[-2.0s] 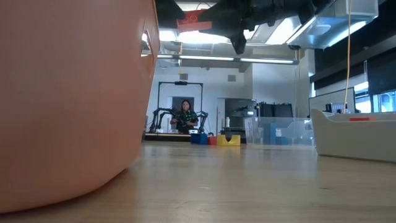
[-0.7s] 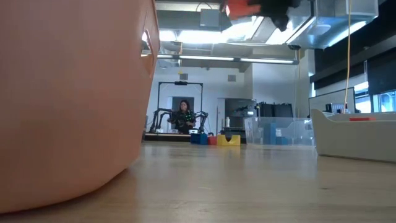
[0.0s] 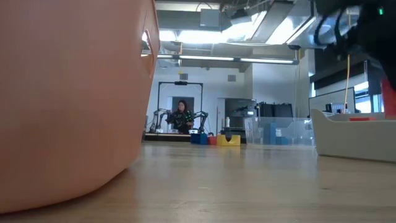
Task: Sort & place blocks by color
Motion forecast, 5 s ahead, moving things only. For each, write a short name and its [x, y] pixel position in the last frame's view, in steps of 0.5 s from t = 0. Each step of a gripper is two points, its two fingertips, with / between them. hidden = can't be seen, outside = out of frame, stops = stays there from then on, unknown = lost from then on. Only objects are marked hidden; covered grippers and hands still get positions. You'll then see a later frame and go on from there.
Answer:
red studded block: [391, 99] [386, 115] [382, 116] [382, 123] hidden hidden hidden hidden hidden hidden hidden
robot's right gripper: outside [392, 124]/[395, 123] [384, 122]/[389, 122] [381, 122]/[389, 122] [360, 94]/[366, 97] [283, 25]/[289, 48] outside/[236, 0] outside/[234, 25] [196, 87]/[212, 94] [187, 128]/[204, 128] [191, 134]/[206, 134]

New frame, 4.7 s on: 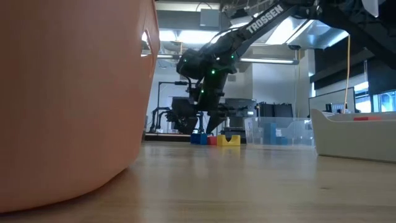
blue block: [199, 139] [198, 139] [194, 121] [222, 65] [274, 61] [286, 95] [286, 121] [289, 132] [303, 141] stops
robot's left gripper: outside outside outside outside [160, 0]/outside [158, 3]/outside [158, 3]/outside [158, 3]/outside [158, 3]/outside outside [140, 44]/[142, 28]
robot's right gripper: [190, 132]/[207, 132] [193, 137]/[204, 137] [197, 129]/[202, 129] [221, 64]/[224, 67] [278, 61]/[282, 63] [292, 94]/[296, 94] [289, 125]/[294, 124] [287, 128]/[293, 127] [274, 106]/[280, 107] [256, 36]/[256, 45] [250, 28]/[250, 37]

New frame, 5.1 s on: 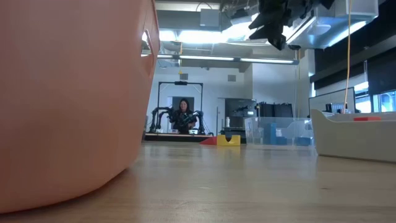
small yellow block: hidden hidden hidden hidden hidden hidden [205, 13] [213, 7] hidden hidden hidden
robot's left gripper: [128, 60]/[128, 47] [82, 113]/[64, 112] [73, 132]/[50, 133] [71, 142]/[45, 144] [78, 141]/[70, 142] [173, 55]/[175, 51] [209, 13]/[212, 6] [212, 8]/outside outside outside outside
robot's right gripper: [249, 29]/[250, 38] [249, 29]/[250, 38] [248, 33]/[250, 42] [248, 34]/[250, 42] [249, 34]/[250, 42] [250, 25]/[249, 34] [239, 2]/[237, 14] [234, 1]/[232, 25] outside/[208, 12] outside outside

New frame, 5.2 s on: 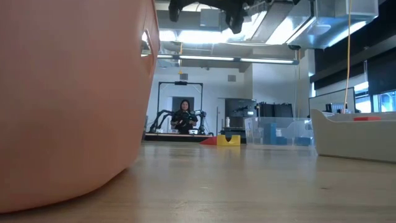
small yellow block: hidden [216, 16] [163, 5] hidden hidden hidden hidden hidden hidden hidden hidden
pink plastic bin: [72, 98] [72, 98] [72, 98] [80, 92] [74, 94] [59, 102] [59, 102] [59, 102] [59, 102] [66, 101] [75, 99]
robot's right gripper: outside [195, 13]/[195, 26] outside/[132, 21] [109, 52]/[114, 73] [80, 9]/[95, 52] outside/[102, 4] [222, 28]/[222, 41] [258, 36]/[258, 36] [259, 50]/[259, 50] [262, 60]/[262, 60] [262, 60]/[262, 60]

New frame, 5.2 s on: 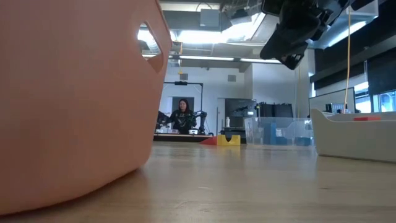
robot's right gripper: [262, 58]/[262, 59] [264, 47]/[264, 48] [253, 11]/[253, 12] outside outside/[235, 11] outside/[244, 10] outside/[250, 23] outside outside outside outside

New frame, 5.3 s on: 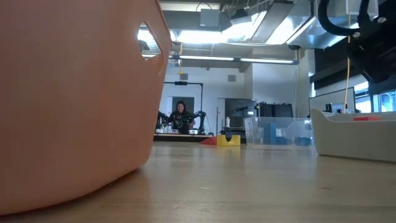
long yellow block: hidden hidden hidden hidden hidden [192, 15] [189, 12] [185, 8] [183, 6] hidden hidden
robot's left gripper: outside outside outside outside [151, 10]/outside [162, 20]/outside [186, 17]/outside [196, 10]/outside [188, 19]/[186, 7] [140, 13]/[138, 3] [132, 15]/[131, 5]
robot's right gripper: outside outside outside outside [221, 25]/[223, 38] [190, 1]/[191, 12] outside/[187, 3] outside/[185, 1] outside/[191, 13] [232, 12]/[238, 43] outside/[232, 21]

